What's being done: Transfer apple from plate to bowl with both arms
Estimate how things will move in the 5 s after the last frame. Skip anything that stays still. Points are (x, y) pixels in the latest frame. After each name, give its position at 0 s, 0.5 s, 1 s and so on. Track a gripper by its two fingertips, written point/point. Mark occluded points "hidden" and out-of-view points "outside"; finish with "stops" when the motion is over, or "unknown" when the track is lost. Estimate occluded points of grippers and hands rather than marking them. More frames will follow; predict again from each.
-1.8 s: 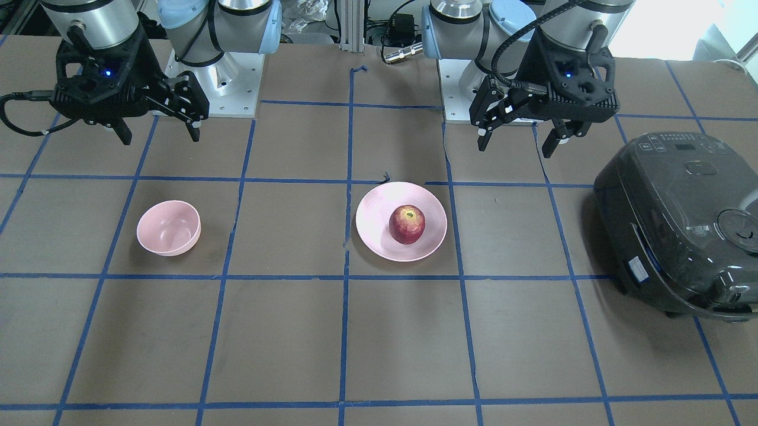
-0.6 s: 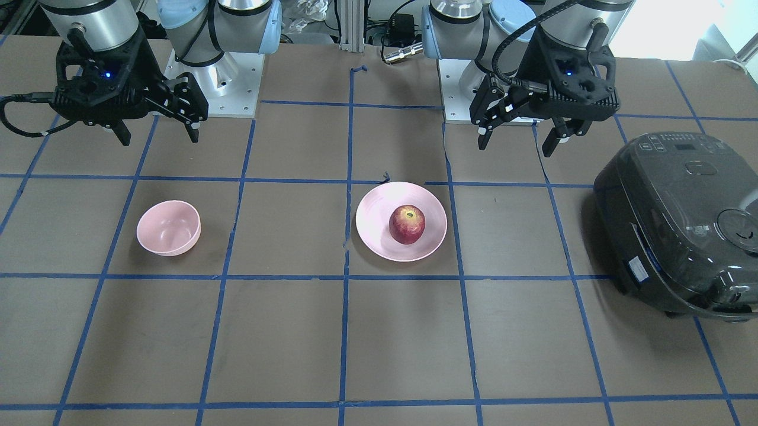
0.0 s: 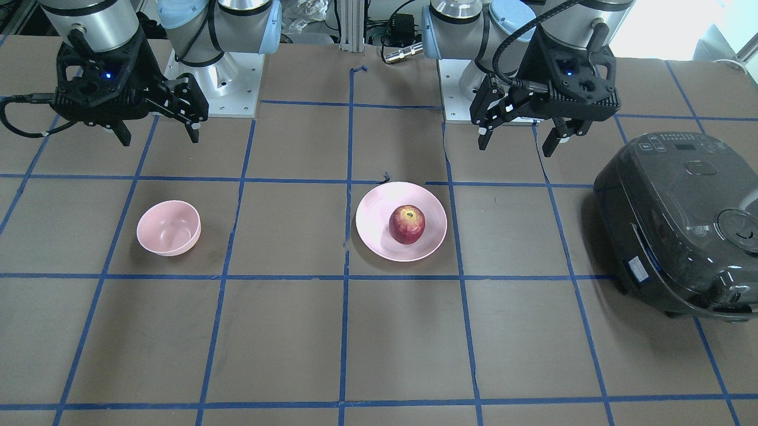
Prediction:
small pink bowl: (168, 227) (168, 227) (168, 227) (168, 227) (168, 227) (168, 227) (169, 227) (170, 227) (171, 227) (177, 229) (194, 231)
robot's left gripper: (542, 154)/(484, 148) (543, 154)/(485, 148) (537, 167)/(479, 161) (480, 198)/(429, 201) (440, 220)/(396, 225) (432, 224)/(391, 230) (425, 227)/(386, 232) (419, 231)/(388, 233) (421, 234)/(388, 236) (425, 236)/(389, 238) (431, 230)/(392, 233)
robot's right gripper: (194, 140)/(131, 142) (194, 140)/(131, 142) (195, 140)/(133, 142) (191, 155)/(131, 159) (134, 216)/(83, 217) (158, 239)/(116, 241) (177, 232)/(138, 236) (168, 235)/(127, 239) (175, 233)/(138, 237) (168, 234)/(150, 236) (160, 235)/(159, 236)

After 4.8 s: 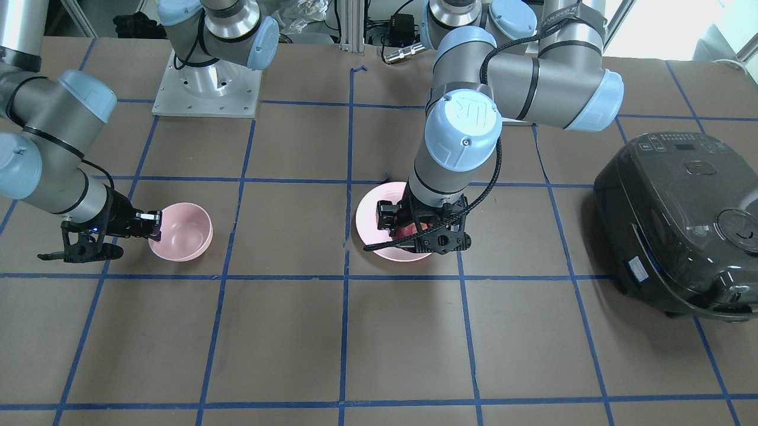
red apple: (410, 221) (399, 219) (388, 217) (375, 217) (356, 218) (304, 224) (281, 227) (281, 230) stops
small pink bowl: (181, 231) (222, 231) (262, 231) (282, 231) stops
robot's left gripper: (430, 233)/(392, 236) (428, 226)/(389, 229) (407, 221)/(368, 227) (393, 218)/(355, 225) (363, 219)/(326, 229) (322, 220)/(286, 231) (290, 222)/(255, 232) (293, 225)/(258, 236) (307, 224)/(264, 237) (315, 199)/(268, 207) (339, 137)/(286, 132)
robot's right gripper: (159, 236)/(157, 236) (190, 234)/(188, 234) (250, 239)/(249, 239) (259, 234)/(256, 235) (263, 225)/(236, 229) (219, 218)/(172, 220) (180, 217)/(130, 216) (182, 216)/(133, 215) (179, 195)/(128, 194) (169, 183)/(115, 183) (154, 178)/(98, 170)

